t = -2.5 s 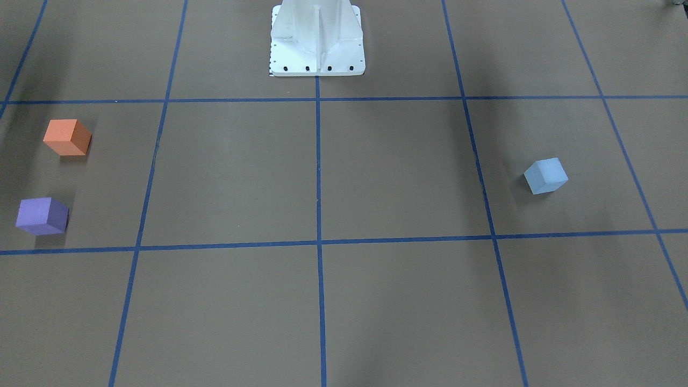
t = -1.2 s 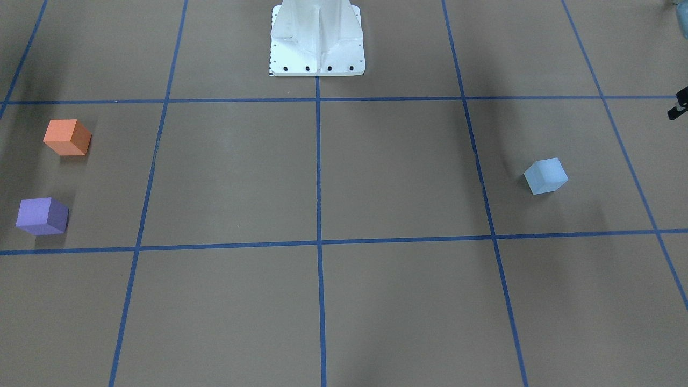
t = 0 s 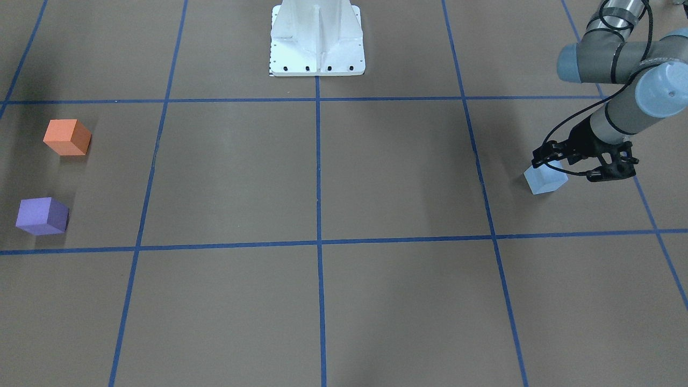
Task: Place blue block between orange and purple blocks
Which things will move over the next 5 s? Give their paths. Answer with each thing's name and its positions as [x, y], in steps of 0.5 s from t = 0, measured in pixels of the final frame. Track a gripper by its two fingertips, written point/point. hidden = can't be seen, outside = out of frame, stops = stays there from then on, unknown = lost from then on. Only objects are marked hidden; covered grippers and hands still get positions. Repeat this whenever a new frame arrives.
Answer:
light blue block: [546, 176] [546, 176] [534, 179] [492, 179] [384, 168] [318, 169] [263, 170] stops
robot's left gripper: [567, 161]/[534, 164] [566, 169]/[534, 173] [555, 174]/[534, 176] [517, 177]/[496, 179] [392, 160]/[371, 161] [290, 162]/[270, 162] [272, 165]/[253, 164] [280, 165]/[244, 165] [316, 161]/[273, 162] [431, 155]/[389, 153] [465, 154]/[423, 152]
robot's right gripper: outside outside outside outside outside outside outside outside [76, 171]/[35, 179] [188, 175]/[147, 180] [267, 167]/[228, 172]

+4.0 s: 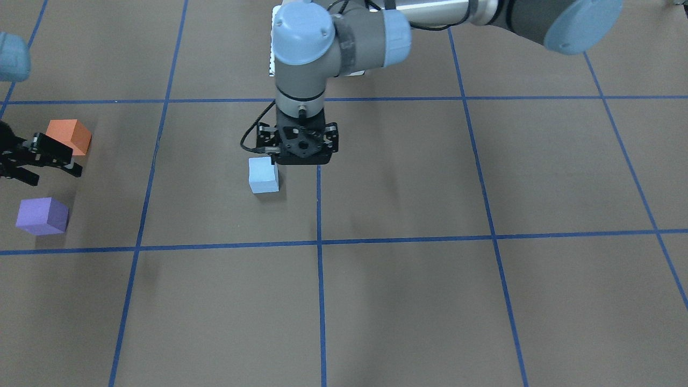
light blue block: [263, 175] [263, 175] [263, 175] [263, 175] [259, 175] [248, 174] [238, 173] [149, 170] [52, 167] [48, 167] [46, 168]
robot's left gripper: [319, 161]/[277, 161] [434, 155]/[392, 152] [465, 154]/[423, 152] stops
robot's right gripper: [79, 171]/[38, 179] [192, 174]/[150, 180] [268, 167]/[229, 172] [279, 168]/[241, 173] [279, 171]/[242, 175] [274, 174]/[248, 177] [249, 171]/[229, 174] [133, 178]/[112, 179] [39, 160]/[18, 161] [31, 163]/[10, 162] [44, 166]/[23, 166]

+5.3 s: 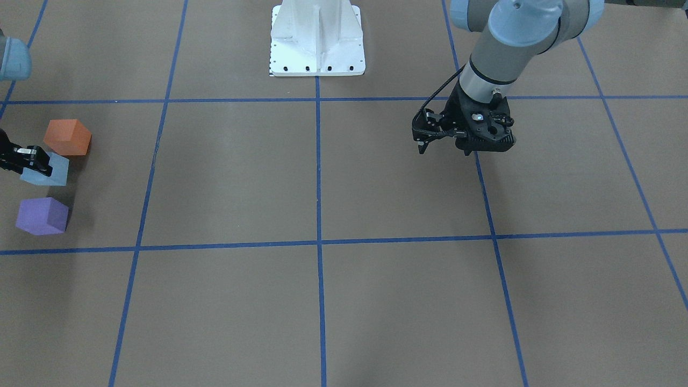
light blue block: [45, 169] [48, 171] [52, 176] [56, 182] [59, 188] stops
robot's left gripper: [464, 153]/[422, 151] [463, 152]/[421, 150] [462, 148]/[421, 146] [463, 148]/[421, 145] [462, 148]/[420, 145] [463, 148]/[421, 145] [487, 146]/[444, 143] [580, 146]/[533, 142] outside/[669, 146] outside outside
robot's right gripper: [47, 170]/[26, 170] [49, 174]/[29, 174] [56, 174]/[31, 174] [58, 177]/[35, 177] [36, 169]/outside outside outside outside outside outside outside

